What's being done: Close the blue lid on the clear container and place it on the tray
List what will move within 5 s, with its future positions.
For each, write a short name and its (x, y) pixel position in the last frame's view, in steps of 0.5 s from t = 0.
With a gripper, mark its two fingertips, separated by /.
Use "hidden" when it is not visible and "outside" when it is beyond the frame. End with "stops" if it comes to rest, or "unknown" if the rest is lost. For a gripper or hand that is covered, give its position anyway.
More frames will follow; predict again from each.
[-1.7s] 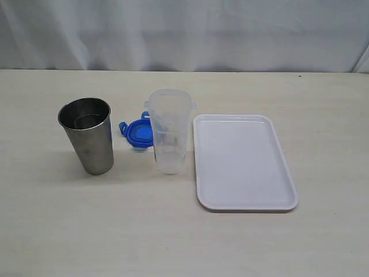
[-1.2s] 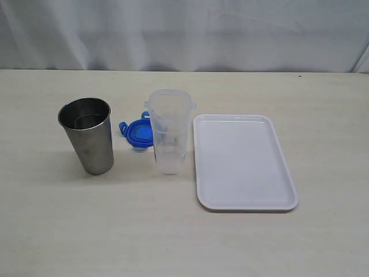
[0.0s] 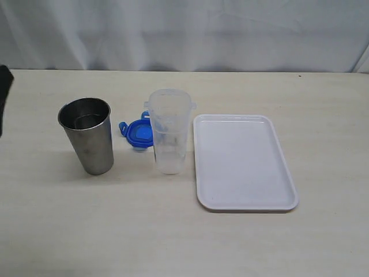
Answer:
stainless steel cup: (88, 135) (88, 135) (88, 135) (88, 135) (88, 135) (87, 134) (88, 132) (88, 132) (90, 131) (93, 133) (95, 128)
robot's left gripper: outside/(7, 71) (23, 106)/(73, 126) (42, 107)/(87, 131) (65, 126)/(102, 148) (76, 119)/(110, 142) (80, 108)/(113, 131) (88, 105)/(121, 129) (87, 105)/(120, 127) (87, 105)/(120, 127) (93, 109)/(119, 128) (97, 107)/(122, 126)

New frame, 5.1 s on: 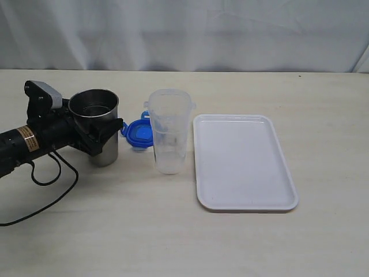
stainless steel cup: (96, 127) (94, 92) (111, 49) (141, 47) (147, 52) (149, 52) (150, 51) stops
robot's left gripper: (98, 103)/(122, 121) (94, 67)/(120, 84) (114, 23)/(142, 40) (144, 21)/(170, 44) (155, 34)/(176, 65) (156, 32)/(175, 68) (157, 30)/(174, 69) (157, 29)/(173, 70) (158, 28)/(172, 71) stops

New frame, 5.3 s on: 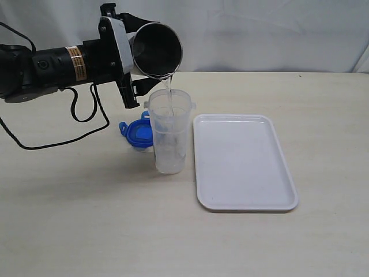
stainless steel cup: (152, 51) (152, 51) (152, 52) (151, 53) (140, 55) (128, 57) (118, 57) (114, 58) (118, 63) stops
robot's left gripper: (160, 27)/(170, 72) (160, 27)/(169, 72) (160, 27)/(168, 72) (159, 29)/(167, 73) (155, 31)/(168, 74) (127, 28)/(154, 52) (100, 29)/(129, 37) (109, 46)/(135, 52) (113, 44)/(138, 52) (114, 47)/(139, 53) (114, 47)/(139, 53)

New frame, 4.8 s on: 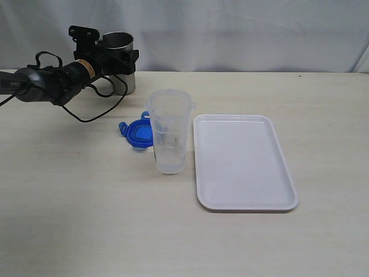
robot's left gripper: (113, 47)/(138, 53) (116, 51)/(145, 58) (117, 54)/(146, 62) (117, 58)/(146, 67) (114, 61)/(144, 69) (112, 57)/(142, 66) (96, 61)/(127, 69) (89, 68)/(121, 78) (27, 49)/(72, 61) (16, 88)/(64, 93) (40, 111)/(83, 113)

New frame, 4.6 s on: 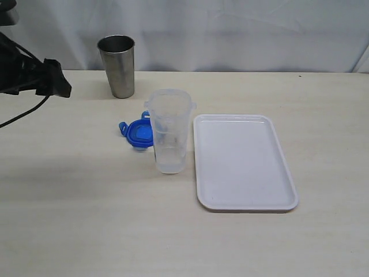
blue plastic lid: (142, 132) (142, 132) (142, 132) (142, 132) (143, 132) (143, 132) (143, 133) (142, 135) (130, 144) (107, 163) (103, 173)
robot's left gripper: (23, 87)/(70, 90) (49, 120)/(90, 120) (87, 108)/(105, 110) (105, 124)/(121, 124) (119, 126)/(135, 128) (119, 127)/(135, 129) (122, 126)/(130, 127) (125, 126)/(128, 126) (116, 121)/(118, 122) (81, 161)/(82, 161) (70, 169)/(89, 171)

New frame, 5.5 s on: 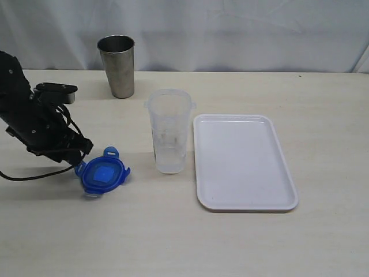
blue plastic lid: (103, 173) (97, 172) (97, 172) (97, 172) (98, 174) (99, 157) (99, 106) (110, 54) (150, 29) (167, 46) (170, 56)
robot's left gripper: (68, 157)/(84, 161) (83, 154)/(98, 159) (67, 155)/(81, 163) (74, 161)/(88, 167) (77, 164)/(86, 168) (79, 166)/(80, 167) (73, 121)/(74, 122) (87, 27)/(88, 28) (135, 5)/(136, 7) (157, 23)/(157, 25) (154, 35)/(155, 37)

